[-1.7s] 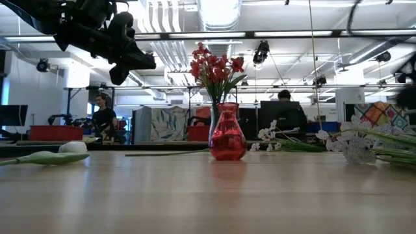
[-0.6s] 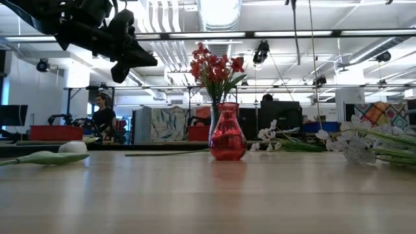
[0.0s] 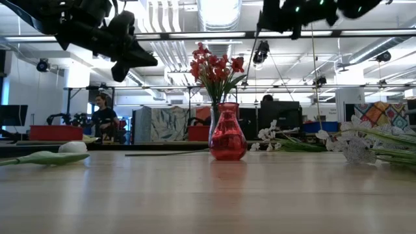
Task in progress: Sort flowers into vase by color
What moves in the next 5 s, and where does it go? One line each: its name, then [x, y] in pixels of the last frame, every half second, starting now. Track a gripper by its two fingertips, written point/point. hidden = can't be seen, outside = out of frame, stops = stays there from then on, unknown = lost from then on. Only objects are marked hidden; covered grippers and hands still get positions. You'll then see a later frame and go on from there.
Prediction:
red tulip: [256, 36] [250, 45] [245, 53] [235, 67] [226, 85] [228, 85] [229, 86] stops
robot's left gripper: [157, 63]/[157, 63] [157, 62]/[157, 62] [157, 62]/[157, 62] [157, 62]/[157, 62] [157, 62]/[157, 62] [157, 59]/[157, 59] [157, 59]/[157, 59] [157, 59]/[157, 59] [169, 71]/[169, 71] [178, 92]/[178, 92] [183, 112]/[184, 111]
robot's right gripper: [258, 24]/[258, 24] [248, 41]/[248, 41] [244, 49]/[244, 49] [238, 52]/[238, 53] [223, 63]/[228, 66] [228, 52]/[236, 56] [227, 34]/[238, 41] [230, 16]/[238, 23] [243, 21]/[243, 21] [263, 26]/[263, 26] [277, 32]/[277, 32]

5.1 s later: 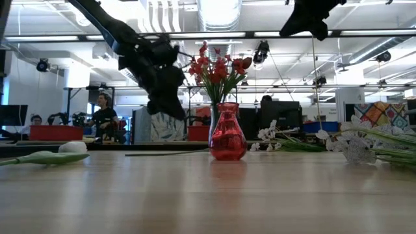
white flower bunch: [287, 142] [287, 142] [287, 142] [287, 142] [286, 142] [288, 114] [280, 47] [252, 22] [231, 31] [219, 46] [212, 69]
robot's left gripper: [182, 119]/[183, 117] [180, 141]/[183, 138] [180, 146]/[183, 144] [183, 127]/[186, 124] [175, 110]/[178, 105] [165, 91]/[167, 85] [166, 73]/[167, 67] [167, 69]/[169, 62] stops
robot's right gripper: [279, 34]/[279, 34] [281, 44]/[281, 44] [308, 86]/[309, 86] [314, 133]/[318, 133] [310, 152]/[313, 152] [305, 121]/[305, 121] [294, 64]/[294, 64] [252, 26]/[252, 26] [223, 37]/[223, 37] [217, 65]/[217, 65] [215, 64]/[218, 71]

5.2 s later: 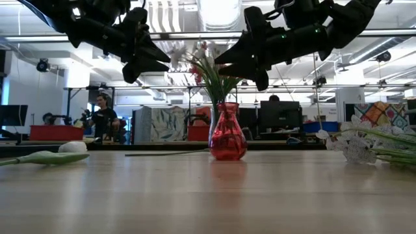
tall white flower bunch: [377, 143] [377, 143] [377, 143] [377, 143] [377, 143] [377, 143] [376, 140] [336, 99] [297, 55] [266, 26] [253, 20]
robot's left gripper: [168, 68]/[170, 62] [168, 68]/[169, 62] [167, 71]/[168, 65] [163, 82]/[164, 76] [160, 89]/[161, 83] [161, 87]/[162, 81] [160, 88]/[161, 82] [160, 88]/[161, 82] [161, 87]/[162, 81] [165, 78]/[166, 71] [166, 73]/[167, 66]
robot's right gripper: [215, 62]/[218, 71] [228, 58]/[230, 67] [268, 63]/[270, 68] [318, 83]/[326, 92] [387, 94]/outside outside outside [372, 100]/[373, 100] [299, 54]/[299, 54] [272, 31]/[272, 32] [250, 18]/[250, 18]

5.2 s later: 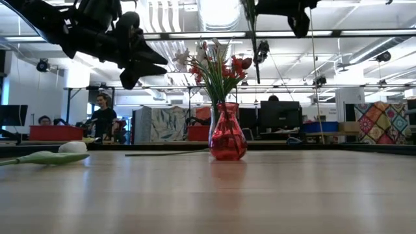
tall white flower bunch: [252, 18] [259, 21] [249, 27] [239, 34] [220, 60] stops
robot's left gripper: [166, 70]/[167, 63] [164, 62]/[165, 55] [165, 61]/[165, 54] [164, 64]/[164, 57] [163, 64]/[164, 59] [152, 87]/[153, 83] [156, 113]/[157, 109] [182, 123]/[182, 120] [180, 135]/[182, 134] [178, 140]/[179, 139] [177, 139]/[180, 137]
robot's right gripper: [255, 10]/[255, 10] [265, 17]/[265, 17] [253, 23]/[253, 23] [240, 41]/[240, 41] [235, 46]/[237, 53] [255, 36]/[257, 43] [283, 40]/[283, 40] [300, 34]/[300, 34] [303, 32]/[303, 32] [309, 37]/[309, 37] [311, 38]/[311, 38]

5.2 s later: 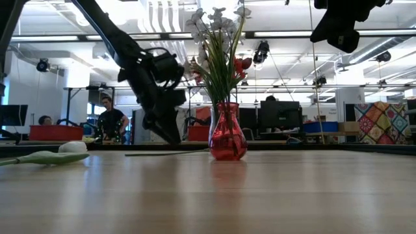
long-stemmed flower with green leaves: [185, 152] [187, 152] [187, 152] [185, 152] [182, 138] [177, 88] [171, 16] hidden hidden hidden hidden
robot's left gripper: [175, 143]/[178, 142] [175, 153]/[178, 152] [175, 152]/[178, 149] [173, 155]/[175, 155] [172, 142]/[172, 142] [158, 84]/[158, 84] [152, 16]/[152, 16] outside outside outside outside
robot's right gripper: [311, 38]/[311, 38] [311, 38]/[311, 38] [310, 39]/[310, 39] [310, 39]/[310, 39] [303, 32]/[303, 32] [297, 26]/[297, 27] outside/[271, 3] outside outside outside outside

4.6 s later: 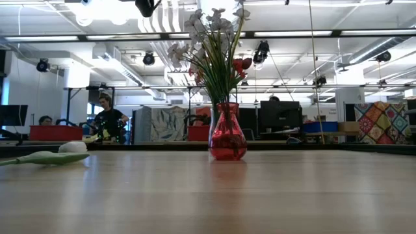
white flower bunch: [207, 77] [207, 77] [207, 77] [207, 77] [203, 73] [162, 73] [162, 73] [160, 73] [159, 73] [158, 72] [150, 70]
tall white flower bunch: [220, 60] [220, 60] [220, 60] [220, 60] [216, 60] [180, 60] [180, 60] [177, 60] [175, 60] [174, 58] [169, 57]
long-stemmed flower with green leaves: hidden hidden [255, 23] [251, 31] [239, 36] [224, 40] [209, 40] [198, 42] [198, 43] [197, 43] [194, 43]
red glass vase: [228, 133] [228, 133] [228, 133] [228, 133] [224, 134] [185, 134] [185, 134] [181, 134] [180, 134] [177, 133] [166, 133]
robot's left gripper: outside outside outside outside [149, 6]/outside [147, 9]/outside stops
robot's right gripper: outside outside outside outside [238, 13]/[238, 13] [233, 5]/[238, 12] [219, 1]/[219, 1] [203, 6]/[204, 8] [198, 2]/[207, 11] [199, 11]/[199, 12] [193, 5]/[194, 5]

